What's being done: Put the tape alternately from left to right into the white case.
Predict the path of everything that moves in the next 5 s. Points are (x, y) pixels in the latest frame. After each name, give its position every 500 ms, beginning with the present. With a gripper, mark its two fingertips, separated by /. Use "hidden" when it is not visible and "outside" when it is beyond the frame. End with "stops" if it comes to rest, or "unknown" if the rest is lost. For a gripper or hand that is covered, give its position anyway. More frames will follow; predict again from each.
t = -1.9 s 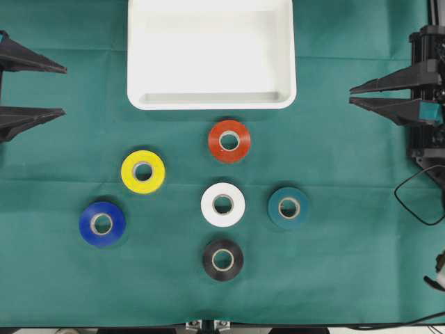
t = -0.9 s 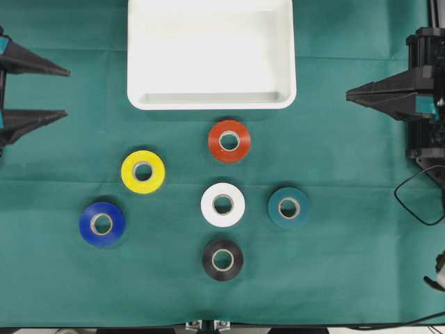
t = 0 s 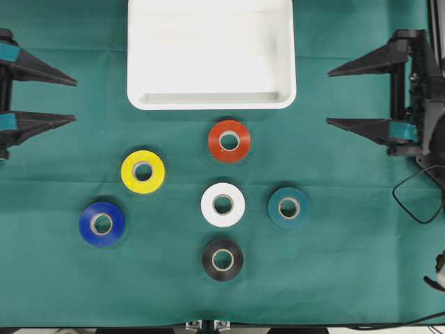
robot's left gripper: (76, 68)/(70, 134) (105, 82)/(102, 142) (129, 92)/(127, 148) (139, 99)/(137, 153) stops
robot's right gripper: (332, 126)/(330, 70) (303, 125)/(304, 74) (280, 131)/(282, 83) (265, 136)/(269, 91) (264, 137)/(268, 92) (265, 152)/(267, 108) (257, 169)/(258, 124) (240, 192)/(239, 148) (228, 201)/(227, 158) (219, 207)/(218, 165) (218, 210)/(217, 169)

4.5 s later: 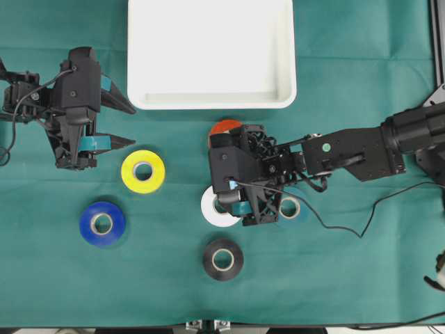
white tape roll: (222, 205) (222, 205) (221, 205) (220, 205) (218, 187) (217, 122) (212, 51) (216, 20) (214, 16) (211, 21) (209, 26)
robot's right gripper: (219, 207)/(218, 165) (218, 210)/(217, 169) (218, 209)/(217, 170) (215, 198)/(214, 184) (215, 187)/(214, 172) (214, 110)/(217, 96) (208, 40)/(213, 26) (214, 11)/outside (212, 6)/outside (206, 13)/outside (206, 13)/outside

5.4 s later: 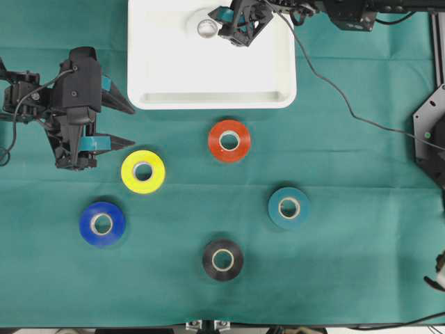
robot's left gripper: (136, 101)/(134, 154) (135, 101)/(134, 154) (135, 101)/(134, 154) (135, 101)/(134, 154) (135, 101)/(134, 154) (133, 104)/(133, 156) (119, 138)/(120, 188) (101, 159)/(102, 207) (104, 181)/(101, 229) (110, 186)/(108, 233) (111, 187)/(109, 232)
robot's right gripper: (208, 15)/outside (219, 40)/(231, 8) (236, 83)/(244, 48) (249, 123)/(252, 86) (255, 149)/(253, 111) (255, 150)/(253, 113) (255, 151)/(253, 114) stops

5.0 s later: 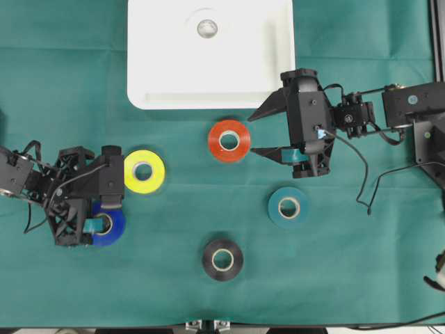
blue tape roll: (102, 224) (106, 224) (110, 231) (118, 220) (132, 170) (145, 116) (155, 77) (159, 52) (163, 31) (165, 25) (165, 29)
robot's left gripper: (111, 187)/(109, 232) (110, 210)/(110, 214) (114, 214)/(114, 218) (116, 213)/(116, 217) (138, 153)/(139, 157) (146, 87)/(147, 90) (159, 56)/(160, 60) (162, 12)/(162, 16) (164, 5)/(165, 8) outside/(171, 28) outside/(168, 28)

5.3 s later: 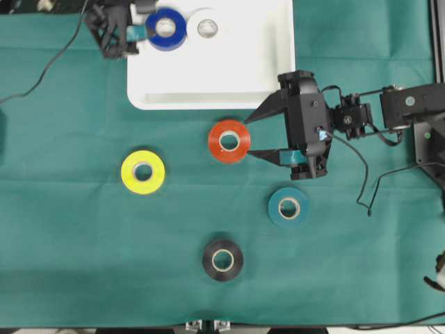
robot's left gripper: outside/(160, 39) (148, 31)/(148, 84) (148, 73)/(142, 125) (143, 82)/(138, 134) (143, 83)/(138, 134) (141, 83)/(137, 134) (137, 85)/(133, 135) stops
robot's right gripper: (251, 155)/(248, 118) (251, 155)/(248, 118) (251, 155)/(248, 118) (252, 155)/(250, 118) (253, 156)/(250, 119) (232, 172)/(228, 136) (195, 196)/(189, 161) (160, 197)/(155, 163) (146, 198)/(142, 165) (144, 203)/(139, 171) (141, 194)/(138, 179)

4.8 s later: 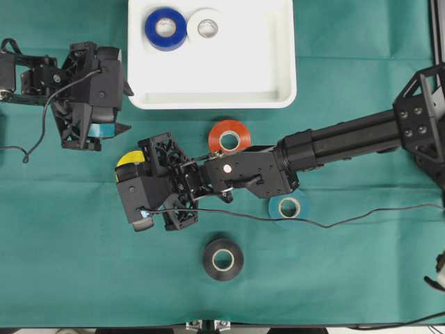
yellow tape roll: (137, 172) (147, 167) (161, 162) (190, 140) (225, 90) (249, 57) (254, 59) (253, 64) stops
robot's right gripper: (140, 193)/(138, 179) (149, 191)/(146, 176) (164, 189)/(161, 173) (191, 166)/(189, 151) (221, 112)/(222, 97) (245, 78)/(248, 64) (247, 79)/(251, 66) (245, 90)/(255, 56) (245, 88)/(255, 55) (251, 89)/(260, 53) (266, 136)/(268, 98)

